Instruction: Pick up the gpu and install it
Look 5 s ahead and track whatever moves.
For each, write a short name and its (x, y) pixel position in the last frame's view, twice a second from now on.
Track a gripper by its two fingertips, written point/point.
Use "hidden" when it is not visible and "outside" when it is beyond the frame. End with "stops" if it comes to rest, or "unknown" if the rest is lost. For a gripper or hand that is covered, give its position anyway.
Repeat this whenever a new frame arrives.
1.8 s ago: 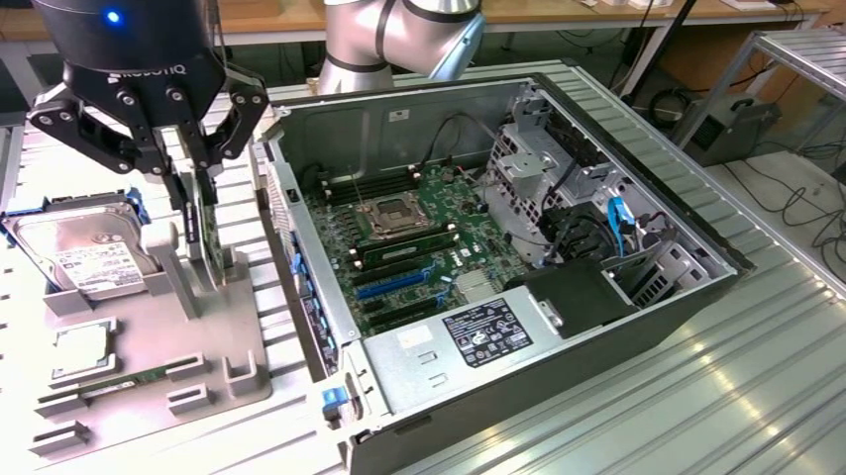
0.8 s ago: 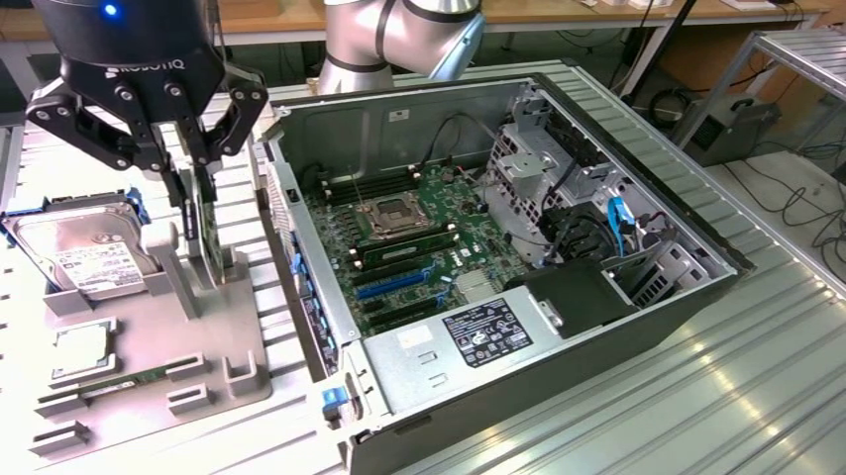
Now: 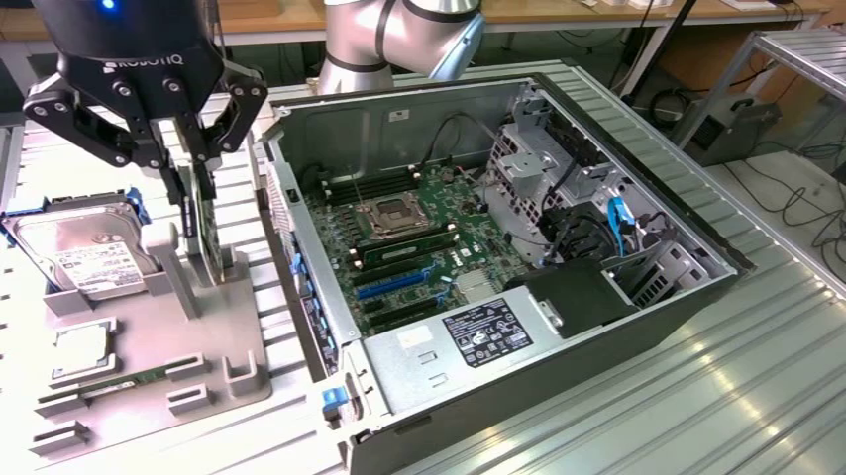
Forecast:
graphics card: (200, 215) (199, 214) (199, 212) (199, 211) (198, 210) (198, 209) (198, 207) (197, 206) (200, 199) (203, 193) (205, 186)
gripper: (206, 192)/(183, 196) (205, 190)/(182, 194) (205, 189)/(182, 193) (205, 188)/(182, 191) (204, 187)/(181, 190) (204, 185)/(181, 189) (203, 184)/(180, 188) (203, 183)/(180, 186) (203, 182)/(179, 185) (199, 168)/(174, 172) (207, 159)/(183, 162)

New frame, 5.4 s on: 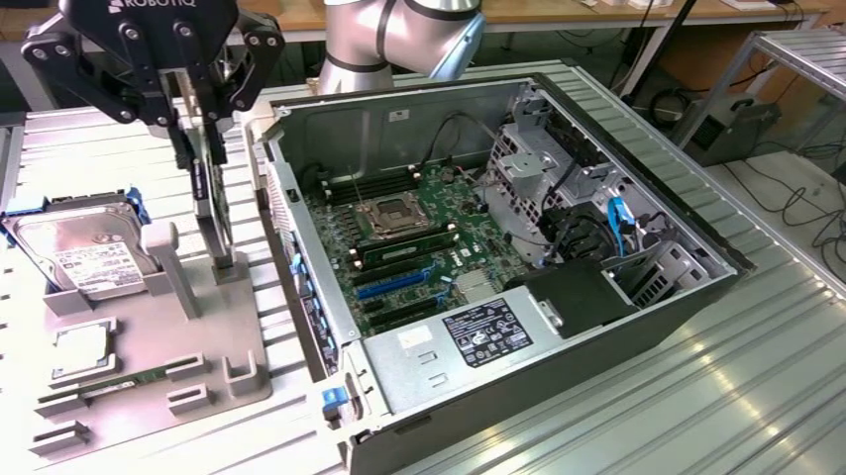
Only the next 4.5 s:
graphics card: (208, 181) (210, 179) (212, 178) (213, 177) (216, 176) (217, 175) stops
gripper: (216, 157)/(192, 161) (219, 157)/(195, 160) (221, 157)/(197, 160) (223, 156)/(200, 160) (225, 156)/(201, 159) (227, 156)/(203, 159) stops

